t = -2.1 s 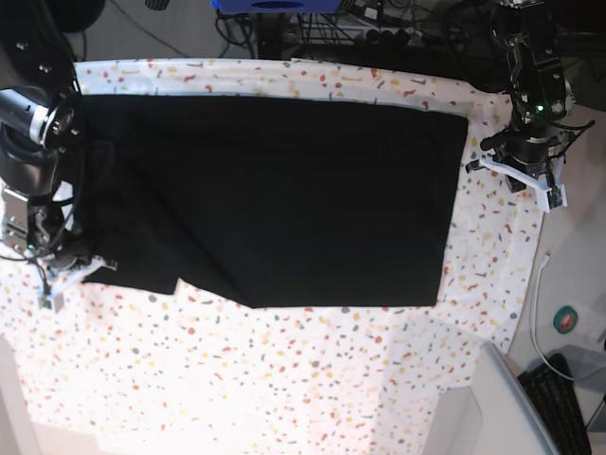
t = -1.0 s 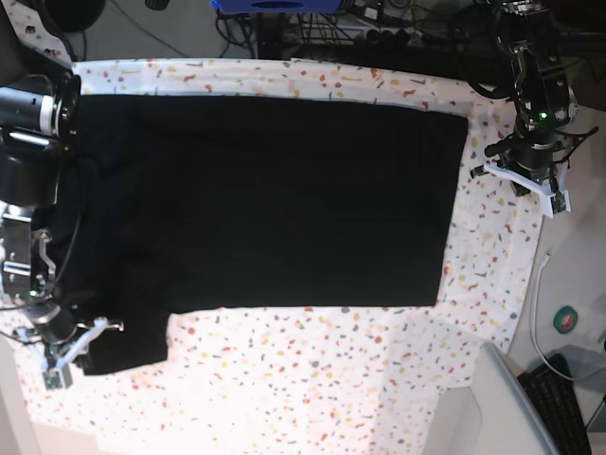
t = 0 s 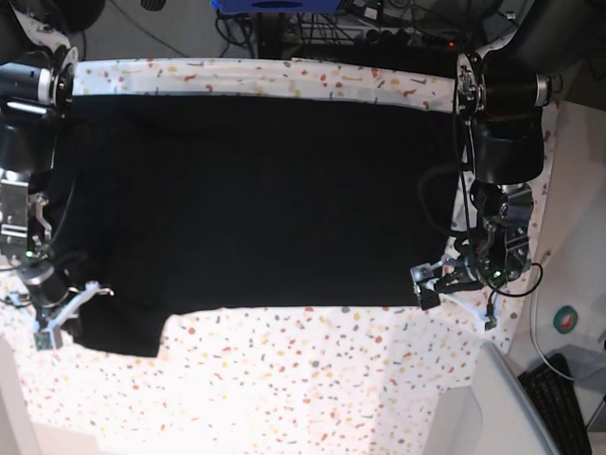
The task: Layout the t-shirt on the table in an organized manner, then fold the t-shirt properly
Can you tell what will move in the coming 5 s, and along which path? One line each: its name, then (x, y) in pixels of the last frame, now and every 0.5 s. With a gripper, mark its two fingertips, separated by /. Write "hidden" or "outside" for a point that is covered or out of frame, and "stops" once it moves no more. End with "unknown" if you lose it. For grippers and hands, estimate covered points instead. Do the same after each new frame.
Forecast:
black t-shirt: (241, 209) (241, 209) (236, 202) (229, 196) (228, 195) (226, 194) (226, 194) (226, 194) (227, 195) (232, 198) (248, 209)
robot's left gripper: (476, 279)/(426, 296) (429, 284)/(424, 285) (426, 255)/(424, 254) (401, 224)/(399, 222) (355, 189)/(351, 167) (365, 211)/(329, 172) (411, 189)/(370, 190) (386, 162)/(349, 164) (369, 164)/(360, 165) (427, 211)/(426, 211) (463, 304)/(462, 304)
robot's right gripper: (78, 341)/(77, 341) (82, 326)/(81, 326) (81, 322)/(80, 322) (83, 322)/(83, 322) (82, 322)/(81, 322) (82, 322)/(81, 322) (83, 322)/(82, 322) (82, 320)/(81, 320) stops

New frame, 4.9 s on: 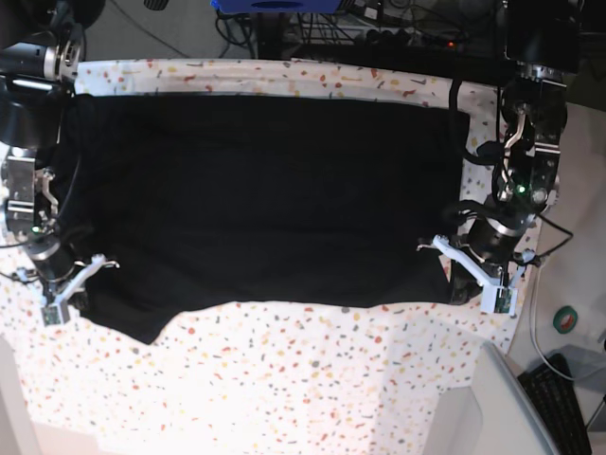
black t-shirt: (248, 208) (248, 213) (249, 211) (250, 209) (250, 209) (249, 203) (246, 191) (246, 184) stops
robot's left gripper: (457, 298)/(456, 298) (455, 306)/(454, 306) (464, 288)/(463, 288) (470, 318)/(442, 308) (404, 237)/(404, 237) (419, 181)/(418, 181) (407, 131)/(407, 131) (438, 215)/(438, 215) (516, 277)/(467, 293) (477, 279)/(430, 294) (452, 274)/(408, 284)
robot's right gripper: (83, 312)/(82, 312) (78, 331)/(77, 331) (80, 327)/(79, 327) (80, 326)/(79, 326) (79, 326)/(78, 327) (53, 325)/(53, 325) (48, 311)/(47, 311) (62, 298)/(61, 298) stops

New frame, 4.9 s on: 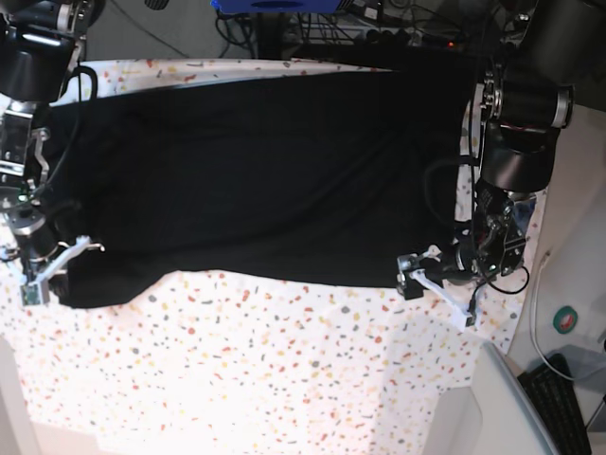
black t-shirt: (247, 184) (247, 184) (248, 196) (251, 209) (250, 208) (251, 187) (251, 174) (253, 169) stops
robot's left gripper: (451, 276)/(405, 286) (442, 277)/(416, 280) (420, 310)/(418, 311) (450, 332)/(448, 332) (446, 312)/(445, 312) (451, 251)/(450, 252) (455, 228)/(454, 229) (463, 226)/(462, 226) (461, 205)/(460, 205) (459, 188)/(457, 188) (533, 197)/(488, 204)
robot's right gripper: (61, 299)/(61, 299) (61, 299)/(60, 299) (61, 342)/(60, 342) (72, 368)/(71, 368) (71, 341)/(70, 341) (43, 268)/(43, 268) (48, 228)/(47, 228) (60, 188)/(59, 188) (54, 181)/(53, 181) (61, 172)/(60, 172) (32, 174)/(6, 173)

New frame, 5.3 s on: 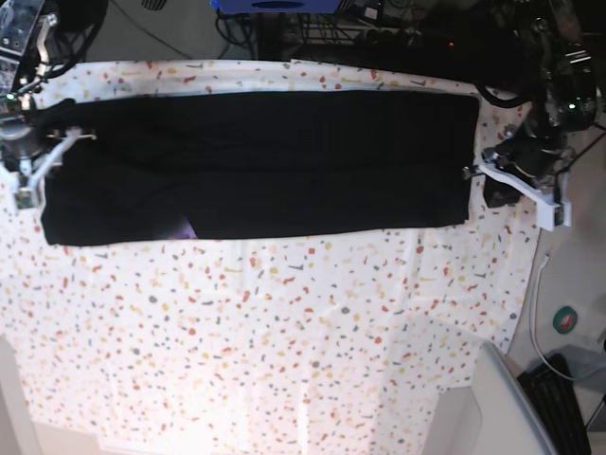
black t-shirt: (255, 165) (255, 169) (243, 191) (240, 188) (240, 187) (240, 187) (241, 187) (286, 187) (262, 187) (245, 187) (240, 187)
robot's left gripper: (502, 201)/(490, 204) (431, 157)/(431, 157) (416, 202)/(416, 202) (413, 181)/(413, 181) (462, 203)/(461, 203) (508, 182)/(471, 206) (464, 196)/(426, 216) (482, 196)/(480, 198) (404, 203)/(400, 203) (311, 218)/(308, 218) (304, 233)/(300, 234)
robot's right gripper: (52, 181)/(41, 182) (73, 204)/(73, 204) (58, 204)/(58, 204) (51, 222)/(51, 222) (34, 241)/(33, 241) (38, 230)/(38, 230) stops

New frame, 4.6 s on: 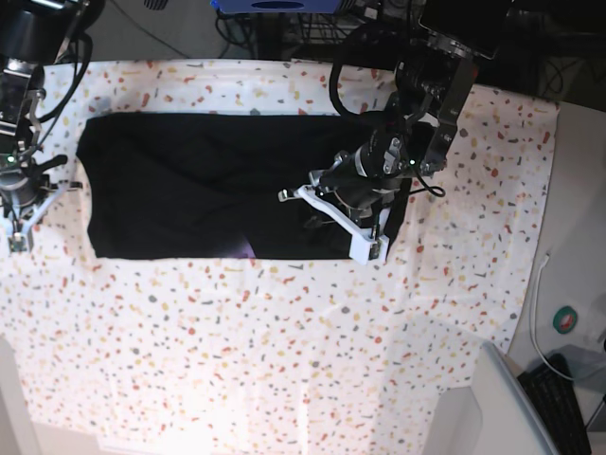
robot's left gripper: (309, 221)/(306, 222) (304, 229)/(300, 230) (288, 238)/(285, 239) (278, 235)/(268, 237) (439, 234)/(391, 255) (604, 143)/(604, 143) (595, 137)/(595, 137) (591, 130)/(591, 130) stops
robot's right gripper: (36, 226)/(36, 226) (35, 227)/(35, 227) (37, 226)/(37, 226) (38, 226)/(37, 226) (200, 194)/(199, 194) (284, 157)/(258, 177) (282, 174)/(257, 191) (259, 167)/(259, 167) (244, 159)/(244, 159) (276, 165)/(254, 181) (278, 170)/(277, 170)

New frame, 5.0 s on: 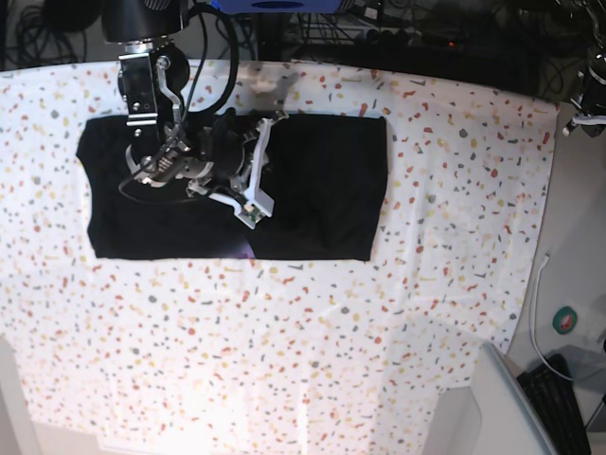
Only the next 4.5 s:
robot's left gripper: (591, 132)/(591, 132) (592, 133)/(592, 133) (593, 134)/(593, 134) (594, 134)/(594, 134) (592, 134)/(592, 134) (587, 129)/(587, 129) (548, 138)/(548, 138) (473, 204)/(473, 204) (423, 199)/(422, 199) (380, 202)/(380, 202)
robot's right gripper: (278, 170)/(277, 170) (253, 162)/(252, 163) (256, 163)/(254, 164) (251, 169)/(250, 170) (220, 191)/(201, 201) (231, 253)/(211, 259) (97, 247)/(71, 235) (63, 213)/(45, 197) (107, 196)/(86, 184) (139, 198)/(117, 188)

